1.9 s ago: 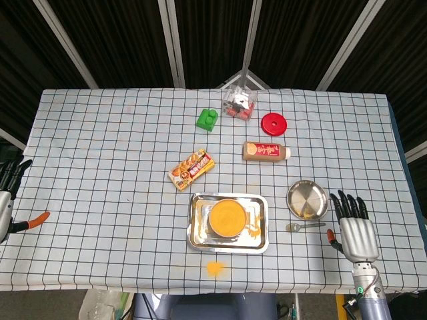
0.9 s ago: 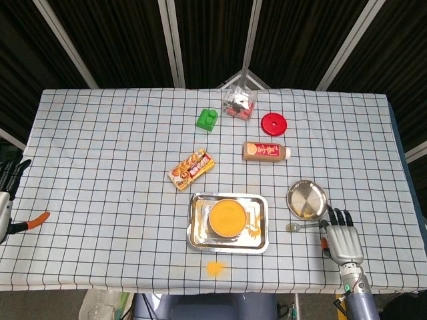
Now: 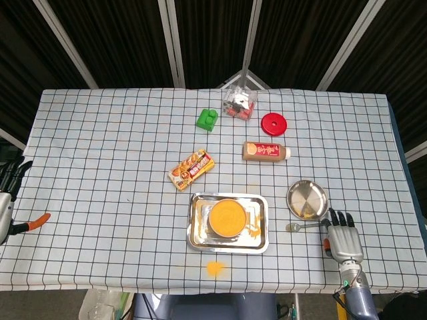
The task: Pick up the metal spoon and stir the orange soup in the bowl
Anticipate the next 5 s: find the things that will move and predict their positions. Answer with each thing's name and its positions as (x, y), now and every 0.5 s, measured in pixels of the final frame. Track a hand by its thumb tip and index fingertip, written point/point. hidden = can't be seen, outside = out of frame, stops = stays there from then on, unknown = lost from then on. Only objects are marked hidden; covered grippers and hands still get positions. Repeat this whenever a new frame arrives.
right hand: (326, 239)/(322, 223) (324, 238)/(320, 220) (324, 240)/(321, 227) (323, 240)/(322, 227) (322, 238)/(321, 223) (318, 237)/(319, 228) (314, 236)/(316, 229) (315, 235)/(316, 229) (316, 235)/(317, 230) (316, 235)/(317, 229) (315, 231)/(317, 226)

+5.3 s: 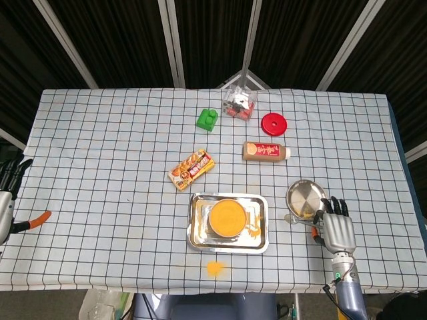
metal spoon: (302, 223) (283, 216) (255, 216) (244, 219) (241, 219) (241, 218) (241, 220) stops
left hand: (51, 212)/(32, 160) (49, 210)/(29, 157) (48, 209)/(26, 155) stops
right hand: (314, 227)/(315, 222) (296, 219)/(297, 214) (271, 218)/(270, 211) (259, 220)/(256, 209) (256, 219)/(252, 207) (256, 218)/(251, 205) (256, 220)/(252, 208) (257, 223)/(254, 215) (257, 224)/(253, 214) (253, 225)/(250, 208) (252, 225)/(248, 209)

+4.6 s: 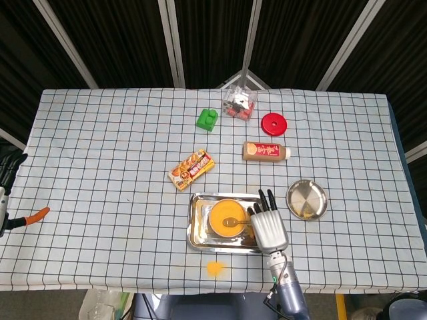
metal spoon: (241, 222) (241, 222) (241, 222) (241, 222) (241, 222) (241, 222) (242, 226) (241, 225) (241, 221) (242, 215) (248, 213)
right hand: (252, 225)/(249, 209) (252, 225)/(248, 210) (252, 225)/(249, 211) (252, 225)/(249, 212) (252, 225)/(249, 211) (252, 225)/(250, 211) (253, 225)/(251, 212) (252, 224)/(250, 211) (253, 222)/(250, 209) (254, 219)/(251, 206) (256, 216)/(254, 204)

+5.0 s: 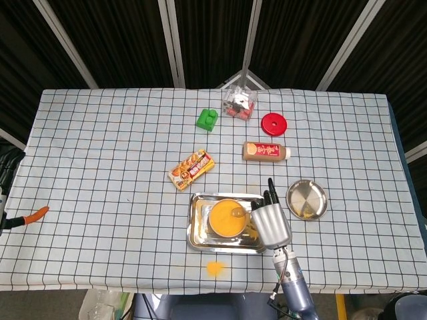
metal spoon: (248, 213) (246, 214) (242, 217) (238, 218) (244, 213) (242, 217) (240, 217) (240, 216) (237, 220) (238, 219) (243, 216)
right hand: (256, 216)/(254, 204) (250, 217)/(247, 205) (244, 219)/(239, 207) (238, 220)/(233, 209) (245, 215)/(241, 203) (242, 218)/(238, 206) (240, 219)/(235, 207) (240, 217)/(235, 205) (237, 220)/(232, 208) (239, 219)/(234, 208) (245, 216)/(240, 205)

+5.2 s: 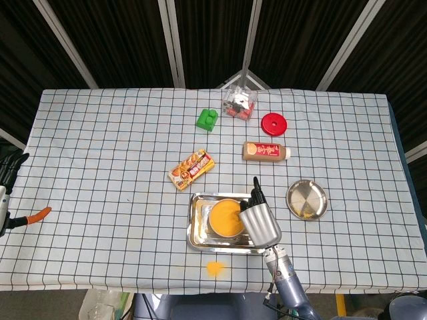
metal spoon: (246, 215) (239, 221) (245, 218) (248, 215) (250, 215) (243, 219) (244, 217) (244, 217) (260, 209) (300, 204) (312, 201)
right hand: (247, 215)/(242, 203) (239, 221)/(234, 209) (248, 217)/(244, 205) (250, 215)/(246, 203) (252, 215)/(247, 203) (242, 221)/(237, 209) (243, 217)/(238, 205) (243, 218)/(238, 206) (259, 206)/(255, 192) (301, 201)/(299, 187) (320, 201)/(318, 188)

